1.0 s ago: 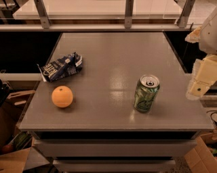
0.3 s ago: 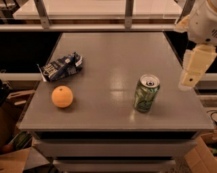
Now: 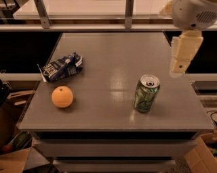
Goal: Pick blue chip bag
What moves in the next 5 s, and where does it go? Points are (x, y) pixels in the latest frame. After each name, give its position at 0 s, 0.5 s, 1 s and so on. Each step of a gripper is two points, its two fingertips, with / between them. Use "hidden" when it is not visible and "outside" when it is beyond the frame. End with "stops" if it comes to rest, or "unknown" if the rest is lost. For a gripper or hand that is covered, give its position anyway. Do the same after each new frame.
robot gripper: (176, 76)/(175, 59) (156, 62)/(154, 46) (140, 55)/(136, 41) (127, 57)/(122, 42) (110, 61)/(104, 46) (92, 66)/(83, 51) (73, 71)/(62, 56) (71, 77)/(58, 61) (68, 83)/(54, 66) (70, 81)/(56, 65) (67, 77)/(57, 66)

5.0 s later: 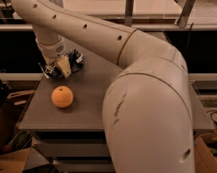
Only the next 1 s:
blue chip bag: (62, 65) (62, 56) (61, 48)
robot gripper: (67, 77)/(57, 66) (64, 66)/(57, 59) (61, 54)/(57, 51)

